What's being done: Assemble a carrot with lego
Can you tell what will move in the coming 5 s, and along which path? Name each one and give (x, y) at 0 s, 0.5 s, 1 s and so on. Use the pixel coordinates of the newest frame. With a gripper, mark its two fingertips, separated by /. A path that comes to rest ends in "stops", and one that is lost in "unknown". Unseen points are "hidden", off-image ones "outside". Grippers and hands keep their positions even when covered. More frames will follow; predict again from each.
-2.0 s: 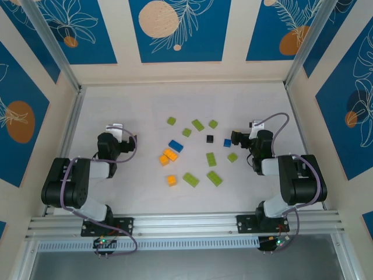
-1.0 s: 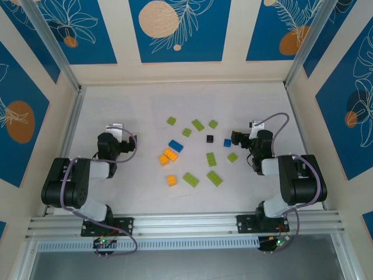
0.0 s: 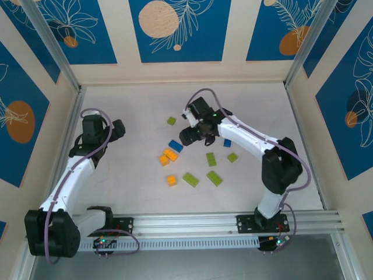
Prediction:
long orange lego brick: (170, 155) (170, 155) (170, 155) (170, 155) hidden hidden hidden hidden (174, 181) stops
robot's right gripper: (185, 140)/(198, 132) (175, 157)/(185, 150) (174, 161)/(182, 155) (172, 162)/(180, 155) (170, 160)/(177, 154) (171, 158)/(176, 155) (175, 159)/(180, 154) (179, 179)/(186, 176) (173, 180)/(179, 179) (170, 182)/(177, 181) (170, 183)/(176, 182)

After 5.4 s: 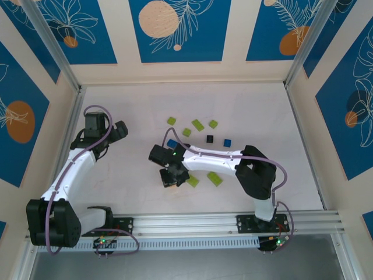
robot's right gripper: (169, 184)/(176, 182) (170, 184)/(177, 181) (175, 184)/(181, 179) (173, 186)/(181, 178) (187, 179)/(196, 171) (190, 183)/(199, 175) (191, 183)/(196, 178) (194, 177)/(199, 172) (181, 174)/(185, 168) (176, 179)/(180, 173) (176, 182)/(179, 175)

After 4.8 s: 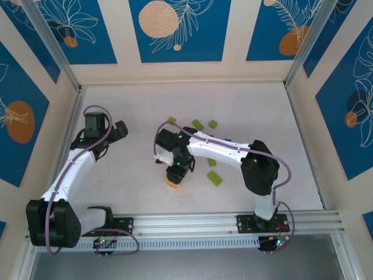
long green lego brick: hidden hidden hidden (173, 180) (172, 180) (172, 181) (172, 181) (172, 181) (174, 178) (179, 174) (180, 174)
robot's right gripper: (176, 181)/(179, 175) (175, 182)/(179, 176) (175, 183)/(178, 177) (175, 184)/(178, 177) (174, 185)/(177, 178) (173, 185)/(176, 179) (173, 186)/(176, 179) (174, 187)/(177, 181) (174, 182)/(178, 176) (179, 178)/(184, 172) (183, 179)/(188, 174)

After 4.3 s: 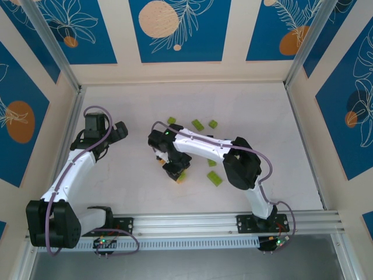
small black lego brick: (210, 139) (210, 139) (210, 139) (210, 139) (210, 139) (210, 139) (210, 139) (210, 139) (210, 139) (210, 139) (202, 143)
robot's right gripper: (179, 177)/(183, 172) (181, 178)/(186, 173) (185, 181)/(190, 175) (181, 179)/(190, 169) (195, 140)/(209, 135) (201, 136)/(214, 136) (203, 137)/(215, 138) (205, 140)/(213, 141) (206, 140)/(215, 140) (206, 138)/(214, 139) (203, 140)/(209, 140)

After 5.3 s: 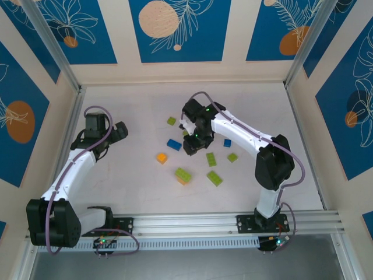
small black lego brick: (193, 150) hidden hidden hidden hidden hidden hidden (184, 171) stops
robot's right gripper: (190, 152)/(196, 149) (185, 168)/(189, 164) (184, 174)/(188, 169) (183, 175)/(187, 170) (183, 176)/(187, 171) (183, 178)/(186, 172) (182, 178)/(186, 172) (182, 173)/(187, 168) (183, 174)/(189, 168) (183, 167)/(194, 158) (207, 157)/(220, 154)

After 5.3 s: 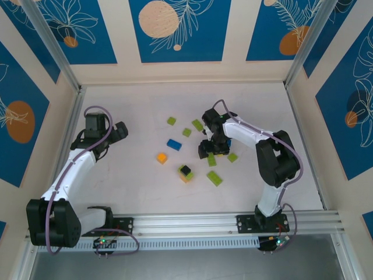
long green lego brick: (211, 159) (211, 159) (213, 159) (207, 156) (194, 158) (188, 167) (188, 168) stops
robot's right gripper: (205, 157)/(218, 155) (206, 159)/(217, 157) (209, 160)/(217, 158) (209, 160)/(216, 159) (189, 159)/(194, 155) (186, 170)/(191, 165) (186, 171)/(191, 166) stops

